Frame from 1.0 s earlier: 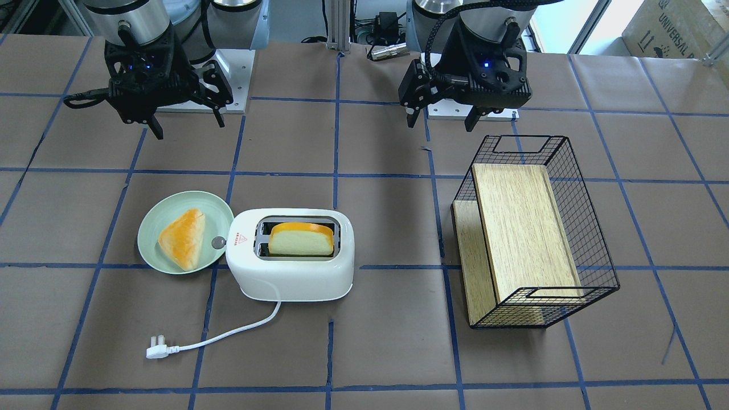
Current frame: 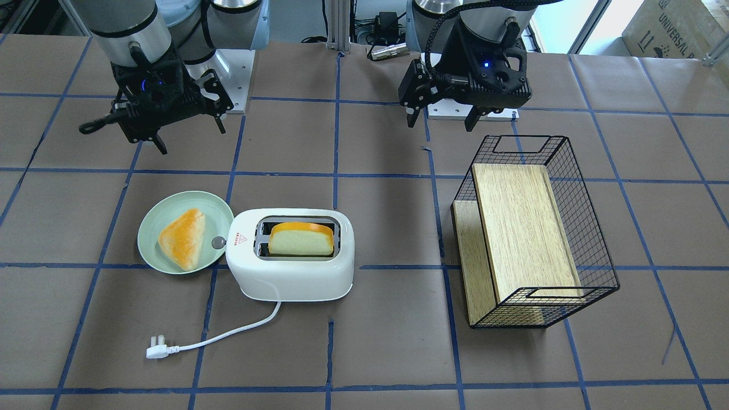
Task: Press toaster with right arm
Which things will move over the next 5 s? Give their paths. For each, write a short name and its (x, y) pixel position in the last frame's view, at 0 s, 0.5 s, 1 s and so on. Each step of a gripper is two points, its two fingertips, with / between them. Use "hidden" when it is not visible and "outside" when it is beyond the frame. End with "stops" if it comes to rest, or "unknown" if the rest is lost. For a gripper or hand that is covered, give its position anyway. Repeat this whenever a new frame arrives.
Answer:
left gripper: (165, 154)/(223, 133) (171, 180)/(217, 152) (177, 207)/(211, 170) (188, 219)/(205, 198) (200, 230)/(207, 224) (210, 242)/(215, 238) (215, 246)/(219, 243) (217, 251)/(221, 248) (218, 256)/(223, 253) (202, 225)/(223, 217) (181, 184)/(223, 173)

